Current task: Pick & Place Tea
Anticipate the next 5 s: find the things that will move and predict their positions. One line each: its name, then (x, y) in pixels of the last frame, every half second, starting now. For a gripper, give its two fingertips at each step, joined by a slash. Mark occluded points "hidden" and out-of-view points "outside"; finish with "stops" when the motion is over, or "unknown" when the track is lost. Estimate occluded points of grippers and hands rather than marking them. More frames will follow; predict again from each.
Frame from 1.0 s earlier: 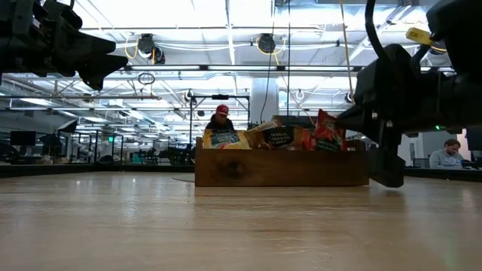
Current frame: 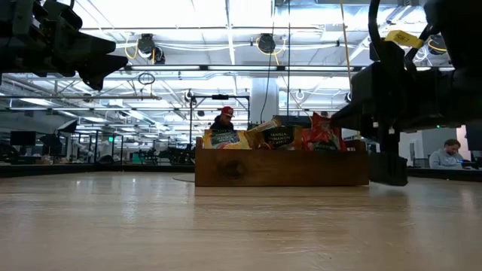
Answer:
robot's right gripper: (329, 126)/(329, 126) (327, 134)/(328, 129) (324, 126)/(330, 107) (308, 23)/(308, 23) (277, 73)/(277, 73) (336, 96)/(336, 96) (331, 103)/(331, 103) (295, 121)/(295, 121) (290, 145)/(290, 145) (308, 140)/(308, 140) (334, 123)/(334, 123)

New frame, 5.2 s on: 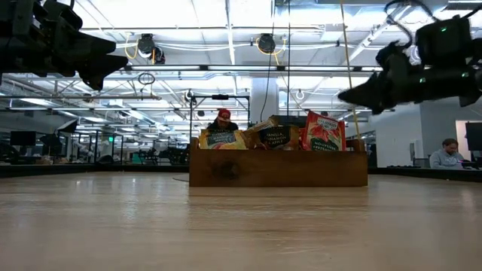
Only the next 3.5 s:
robot's right gripper: (338, 110)/(338, 110) (356, 99)/(356, 99) (358, 87)/(358, 87) stops

